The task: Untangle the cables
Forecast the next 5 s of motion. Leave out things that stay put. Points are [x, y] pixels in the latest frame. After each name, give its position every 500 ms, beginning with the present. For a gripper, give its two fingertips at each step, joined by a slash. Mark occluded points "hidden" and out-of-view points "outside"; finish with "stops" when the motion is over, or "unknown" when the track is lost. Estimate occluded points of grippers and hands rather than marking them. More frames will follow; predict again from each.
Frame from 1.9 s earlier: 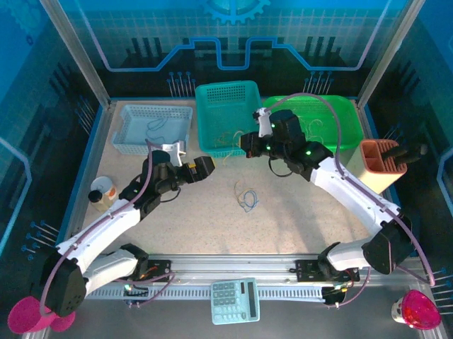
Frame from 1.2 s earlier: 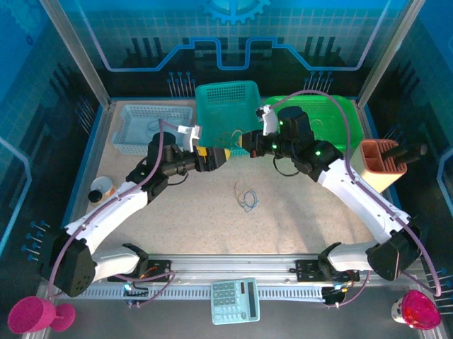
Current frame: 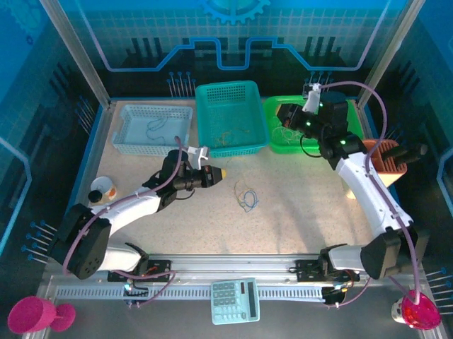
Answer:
yellow cable: [235, 167] [236, 157] [233, 125] [225, 130] [224, 135] [224, 135] [224, 135] [224, 135] [224, 135] [224, 135] hidden
yellow cable: [242, 195] [242, 195] [242, 195] [242, 195] [242, 195] [242, 195] [243, 196] [243, 196] [243, 196] [242, 196] [241, 179]
robot's left gripper: [225, 173]/[225, 173] [227, 162]/[227, 162] [223, 119]/[223, 119] [214, 125]/[228, 121] [207, 131]/[225, 126] [221, 172]/[236, 170] [223, 190]/[238, 190] [231, 184]/[241, 185] [231, 185]/[239, 186] [235, 185]/[235, 185] [237, 158]/[237, 158]
robot's right gripper: [277, 109]/[278, 109] [262, 114]/[263, 115] [267, 151]/[268, 151] [251, 187]/[265, 185] [250, 193]/[264, 191] [256, 199]/[261, 199] [260, 203]/[261, 203] [261, 203]/[261, 203] [261, 203]/[262, 203] [261, 203]/[262, 203] [258, 199]/[262, 198]

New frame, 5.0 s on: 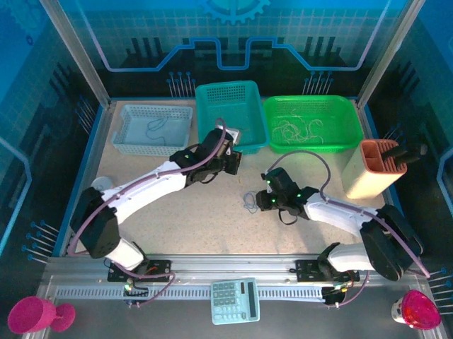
yellow cable: [241, 179] [241, 168] [241, 165] [240, 157] [237, 146] [239, 123] [235, 120] [227, 135] stops
blue cable: [252, 202] [252, 202] [252, 202] [252, 202] [252, 202] [252, 202] [252, 202] [252, 202] [252, 187] [251, 167] [250, 150]
robot's left gripper: [237, 158]/[237, 158] [238, 151]/[238, 152] [239, 149]/[239, 149] [238, 142]/[239, 142] [222, 128]/[222, 128] [224, 103]/[224, 103] [222, 96]/[222, 96] [205, 102]/[226, 105] [201, 104]/[226, 106] [200, 146]/[220, 142] [211, 154]/[223, 146]
robot's right gripper: [259, 199]/[262, 198] [263, 174]/[278, 172] [255, 162]/[268, 163] [254, 163]/[254, 164] [257, 171]/[258, 172] [252, 176]/[258, 178] [256, 185]/[269, 186] [255, 200]/[268, 200] [260, 200]/[262, 200] [255, 173]/[255, 173] [260, 146]/[261, 146]

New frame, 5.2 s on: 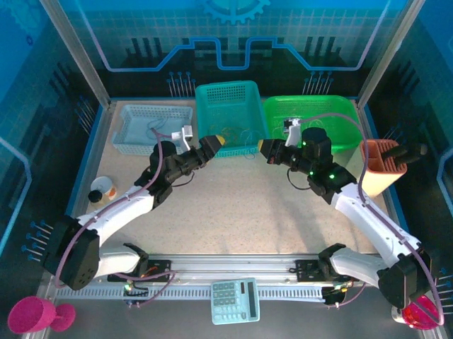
blue cable: [250, 143] [246, 145] [245, 150] [245, 151] [245, 152] [243, 153] [227, 133] [202, 106] [179, 93] [170, 105] [162, 118]
robot's left gripper: [216, 149]/[224, 140] [226, 144]/[231, 136] [235, 141]/[239, 134] [239, 142]/[241, 138] [229, 124]/[229, 124] [228, 110]/[228, 109] [226, 101]/[226, 101] [198, 74]/[198, 74] [166, 55]/[166, 55] [157, 57]/[157, 57] [148, 69]/[148, 69]
robot's right gripper: [260, 143]/[260, 143] [256, 144]/[257, 144] [255, 149]/[256, 149] [256, 149]/[256, 149] [258, 156]/[258, 156] [255, 161]/[255, 161] [252, 169]/[255, 169] [253, 177]/[264, 177] [264, 167]/[280, 166] [275, 168]/[293, 166] [281, 169]/[300, 168]

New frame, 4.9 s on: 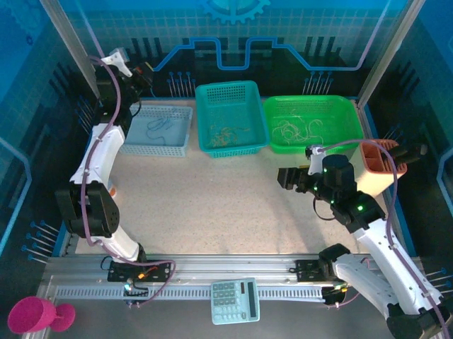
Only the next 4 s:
blue cable: [163, 115] [157, 127] [145, 124] [149, 132] [146, 132] stops
robot's left gripper: [148, 66]/[148, 66] [137, 105]/[147, 95] [126, 99]/[140, 84] [137, 125]/[161, 119] [141, 124]/[167, 122] [141, 132]/[166, 127] [133, 160]/[158, 155] [138, 162]/[163, 158] [144, 157]/[168, 156]
robot's right gripper: [280, 169]/[299, 168] [282, 169]/[302, 168] [283, 168]/[303, 167] [283, 168]/[304, 167] [283, 168]/[304, 167] [285, 166]/[310, 167] [295, 164]/[320, 164] [300, 160]/[325, 160] [293, 158]/[317, 156]

